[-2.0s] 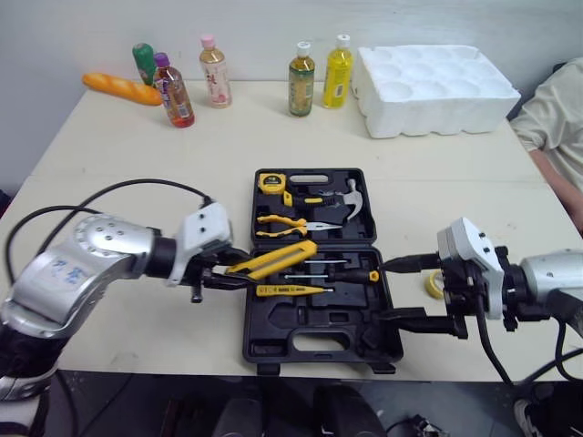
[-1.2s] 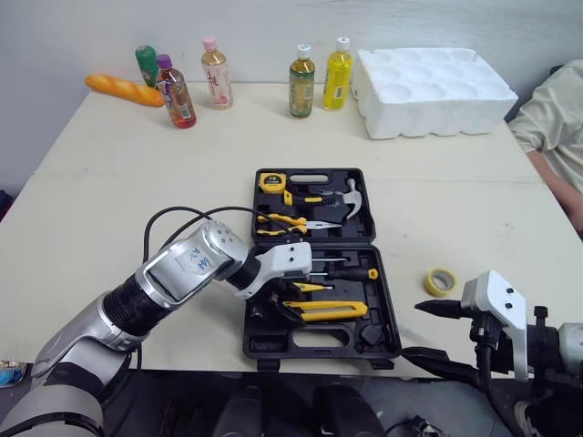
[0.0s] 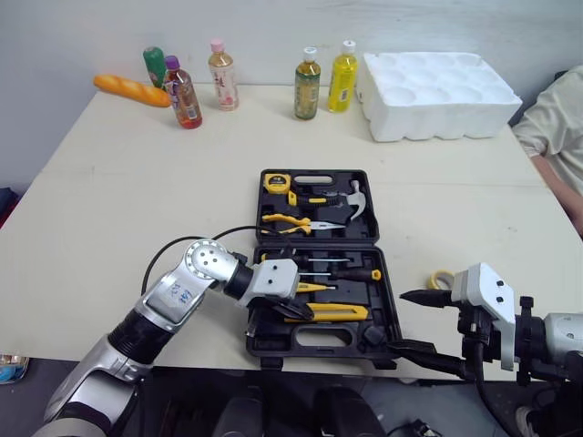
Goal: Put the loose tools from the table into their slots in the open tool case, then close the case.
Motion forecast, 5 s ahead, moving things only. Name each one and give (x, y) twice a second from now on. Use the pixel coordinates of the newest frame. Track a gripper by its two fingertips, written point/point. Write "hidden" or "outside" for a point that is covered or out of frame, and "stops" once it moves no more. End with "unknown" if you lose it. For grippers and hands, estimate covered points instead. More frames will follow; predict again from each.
yellow tape roll: (441, 283) (441, 283) (441, 283) (441, 283) (441, 283) (441, 283) (435, 285) (403, 303) (370, 321) (372, 328) (374, 333)
left gripper: (313, 313)/(310, 319) (291, 302)/(291, 312) (191, 242)/(207, 270) (145, 242)/(169, 269) (260, 231)/(266, 279) (323, 243)/(317, 304) (329, 245)/(324, 304) (323, 261)/(315, 319) (318, 278)/(305, 334) (320, 275)/(307, 332) (322, 272)/(309, 330)
right gripper: (399, 296)/(385, 345) (423, 288)/(407, 333) (518, 271)/(491, 305) (549, 274)/(519, 305) (464, 267)/(461, 314) (439, 274)/(444, 318) (431, 279)/(437, 319) (401, 299)/(405, 327) (371, 319)/(373, 336) (365, 313)/(371, 349) (360, 311)/(367, 357)

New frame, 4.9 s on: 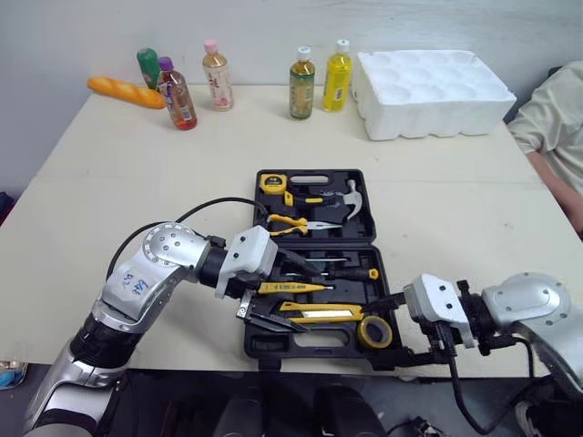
yellow tape roll: (374, 333) (373, 333) (373, 333) (373, 333) (373, 333) (371, 331) (369, 329) (366, 328) stops
left gripper: (322, 272)/(309, 330) (323, 270)/(310, 328) (323, 268)/(309, 325) (284, 272)/(278, 318) (242, 263)/(241, 274) (247, 250)/(247, 254) (256, 238)/(258, 245) (231, 228)/(246, 243) (253, 214)/(260, 219) (257, 216)/(266, 218) (257, 216)/(265, 218)
right gripper: (361, 309)/(369, 360) (358, 322)/(360, 345) (358, 330)/(357, 336) (362, 309)/(362, 314) (383, 256)/(382, 260) (379, 242)/(379, 246) (375, 236)/(372, 243) (401, 216)/(380, 231) (383, 198)/(355, 215) (372, 210)/(348, 220) (364, 213)/(355, 218)

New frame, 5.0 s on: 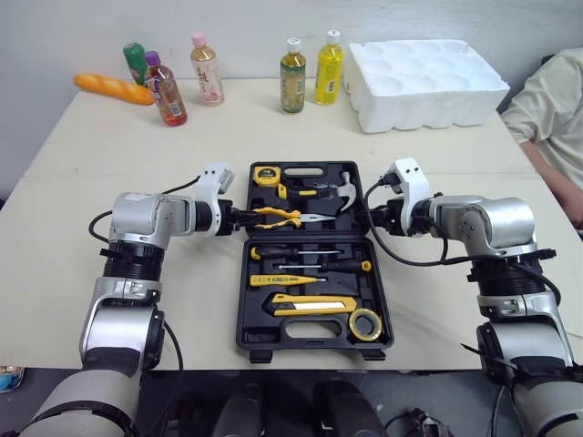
yellow utility knife: (310, 305) (310, 304) (310, 296) (311, 277) (306, 277) hidden hidden hidden hidden hidden hidden
yellow tape roll: (365, 325) (366, 324) (367, 315) (363, 295) (356, 297) hidden hidden hidden hidden hidden hidden
black plastic tool case: (312, 261) (313, 260) (314, 247) (316, 216) (312, 251) (314, 266) (314, 269) (316, 268) (320, 267) (328, 270) (334, 274)
left gripper: (257, 216)/(265, 218) (257, 216)/(263, 216) (256, 209)/(262, 210) (251, 187)/(255, 196) (228, 210)/(238, 240) (129, 252)/(145, 276) (140, 239)/(153, 260) (203, 215)/(210, 228) (264, 205)/(264, 208) (262, 240)/(261, 244) (272, 260)/(271, 263)
right gripper: (364, 213)/(355, 218) (363, 211)/(357, 216) (365, 205)/(360, 211) (376, 189)/(372, 202) (389, 203)/(385, 248) (465, 250)/(457, 285) (464, 273)/(458, 304) (421, 302)/(418, 323) (378, 328)/(377, 334) (380, 302)/(379, 306) (400, 284)/(400, 288)

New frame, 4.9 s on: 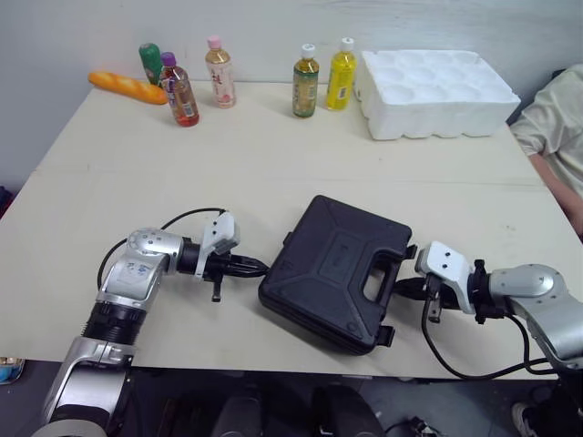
left gripper: (270, 268)/(269, 271) (283, 228)/(282, 231) (387, 215)/(384, 218) (391, 235)/(387, 239) (392, 236)/(389, 240) (391, 237)/(387, 240) (389, 237)/(386, 241) (386, 241)/(382, 244) (356, 300)/(353, 303) (362, 319)/(357, 323) (363, 316)/(358, 320)
right gripper: (394, 285)/(394, 289) (425, 281)/(425, 284) (428, 256)/(428, 259) (417, 262)/(417, 265) (407, 252)/(407, 255) (402, 249)/(402, 252) (400, 249)/(400, 251) (411, 257)/(411, 260) (416, 324)/(416, 328) (395, 342)/(395, 346) (377, 333)/(377, 336)

